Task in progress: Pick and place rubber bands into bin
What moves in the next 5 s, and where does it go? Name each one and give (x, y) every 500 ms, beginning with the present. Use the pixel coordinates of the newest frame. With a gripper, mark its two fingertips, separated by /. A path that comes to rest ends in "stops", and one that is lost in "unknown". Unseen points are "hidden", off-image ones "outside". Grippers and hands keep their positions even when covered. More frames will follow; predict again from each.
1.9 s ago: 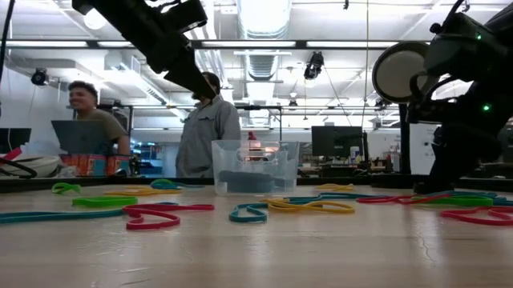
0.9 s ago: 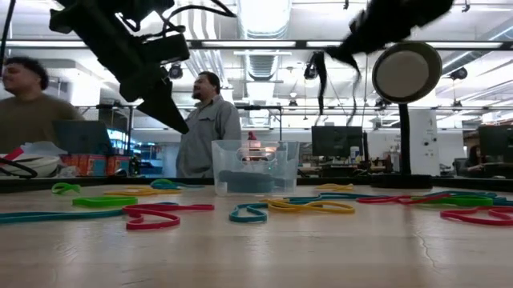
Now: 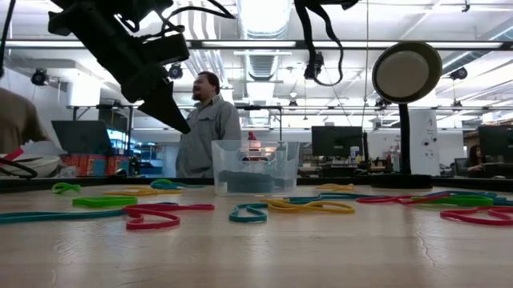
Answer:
black rubber band: (319, 38) (297, 44) (267, 80) (251, 128) (249, 145) (246, 161) (244, 174) stops
robot's left gripper: (187, 128)/(188, 130) (187, 127)/(189, 130) (187, 127)/(189, 130) (186, 128)/(187, 131) (185, 129)/(186, 132) (185, 129)/(186, 132) (182, 131)/(183, 134) (156, 148)/(153, 151) (154, 169)/(153, 171) (150, 192)/(151, 196) (145, 197)/(146, 197)
robot's right gripper: (301, 3)/(301, 3) (276, 13)/(276, 13) (242, 55)/(242, 55) (234, 99)/(234, 99) (233, 102)/(233, 102) (242, 114)/(243, 115) (250, 106)/(250, 106) (294, 90)/(282, 93) (329, 123)/(314, 125) (338, 128)/(323, 131) (337, 128)/(324, 131)

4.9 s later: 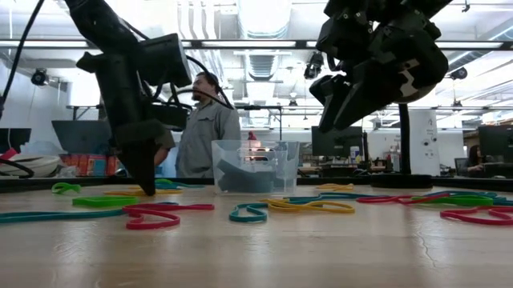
yellow rubber band: (143, 192) (144, 188) (185, 152) (215, 125) (233, 141) (252, 157) (266, 171) stops
robot's left gripper: (146, 196)/(147, 197) (155, 181)/(155, 181) (183, 132)/(183, 132) (235, 91)/(235, 91) (250, 111)/(250, 111) (248, 126)/(249, 127) (248, 123)/(250, 124) (238, 115)/(240, 116) (223, 123)/(224, 123) (222, 120)/(222, 120) (220, 105)/(218, 103)
robot's right gripper: (337, 128)/(323, 131) (336, 128)/(325, 131) (335, 128)/(326, 131) (334, 129)/(327, 131) (334, 131)/(327, 133) (335, 136)/(329, 138) (342, 149)/(337, 149) (349, 153)/(346, 152) (353, 184)/(347, 181) (353, 190)/(347, 184) (354, 194)/(350, 192)

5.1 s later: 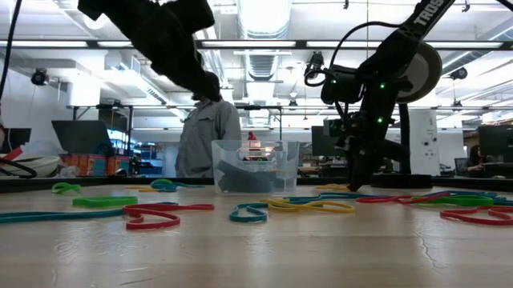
yellow rubber band: (335, 187) (337, 180) (333, 144) (314, 128) (286, 131) (259, 134) (258, 146) (265, 161) (269, 170) stops
robot's left gripper: (220, 98)/(218, 95) (185, 103)/(182, 100) (167, 126)/(164, 125) (140, 152)/(137, 155) (121, 149)/(119, 151) (95, 130)/(95, 131) (83, 136)/(82, 138) (65, 148)/(65, 152) (59, 164)/(58, 167) (65, 174)/(66, 177) (71, 186)/(73, 191)
robot's right gripper: (354, 194)/(352, 193) (345, 175)/(345, 175) (331, 120)/(331, 120) (306, 72)/(306, 72) (265, 75)/(265, 75) (252, 107)/(252, 107) (264, 119)/(261, 119) (297, 130)/(289, 131) (324, 95)/(315, 97) (346, 64)/(338, 67) (348, 66)/(340, 69)

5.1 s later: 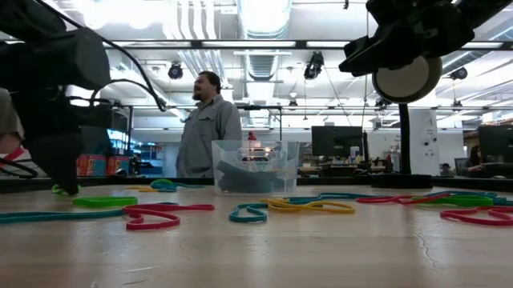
small green rubber band: (66, 190) (65, 190) (159, 141) (194, 142) (228, 143) (263, 144) (258, 166) stops
robot's left gripper: (70, 189)/(71, 193) (73, 190)/(73, 190) (168, 123)/(168, 123) (234, 63)/(234, 63) (265, 119)/(265, 119) (260, 130)/(260, 130) (243, 128)/(246, 129) (193, 110)/(198, 110) (167, 119)/(168, 115) (138, 146)/(130, 143) (130, 191)/(121, 193)
robot's right gripper: (348, 66)/(340, 69) (349, 66)/(341, 69) (346, 64)/(340, 66) (346, 76)/(341, 78) (347, 77)/(342, 79) (347, 78)/(343, 80) (349, 81)/(344, 83) (349, 83)/(344, 84) (357, 96)/(352, 97) (351, 89)/(347, 91) (351, 89)/(347, 91)

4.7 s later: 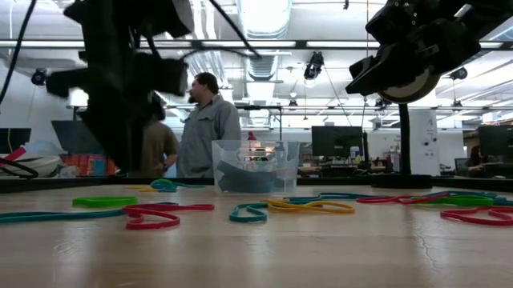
green rubber band: (105, 202) (105, 202) (111, 197) (127, 187) (143, 177) (178, 157) (217, 135) (248, 119) (249, 130) (252, 148) (255, 166)
robot's left gripper: (135, 171)/(127, 172) (135, 191)/(126, 193) (126, 208)/(116, 212) (120, 211)/(119, 212) (153, 169)/(153, 169) (220, 105)/(220, 105) (246, 90)/(246, 90) (243, 103)/(243, 103) (246, 120)/(246, 120) stops
robot's right gripper: (351, 89)/(347, 91) (351, 89)/(347, 91) (351, 89)/(347, 91) (351, 89)/(347, 91) (351, 89)/(347, 91) (351, 89)/(347, 91) (351, 88)/(347, 90) (351, 89)/(347, 90) (351, 89)/(347, 90) (351, 89)/(347, 91) (361, 116)/(356, 118)

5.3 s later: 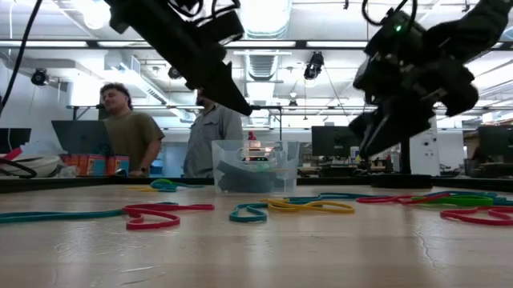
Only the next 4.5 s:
teal rubber band: (337, 197) (337, 197) (337, 197) (336, 197) (336, 197) (321, 158) (301, 94) (269, 107) (257, 145) (259, 160)
robot's left gripper: (247, 112)/(249, 113) (225, 101)/(224, 101) (206, 82)/(204, 80) (203, 81)/(200, 79) (199, 75)/(197, 72) (190, 82)/(187, 79) (186, 88)/(184, 86) (185, 89)/(183, 87) (180, 94)/(177, 93) (179, 95)/(177, 94)
robot's right gripper: (365, 157)/(360, 159) (347, 176)/(339, 182) (338, 197)/(331, 201) (337, 207)/(334, 206) (337, 204)/(337, 204) (320, 138)/(320, 138) (302, 70)/(302, 70) (269, 89)/(270, 89) (251, 135)/(251, 135) (261, 143)/(262, 143)

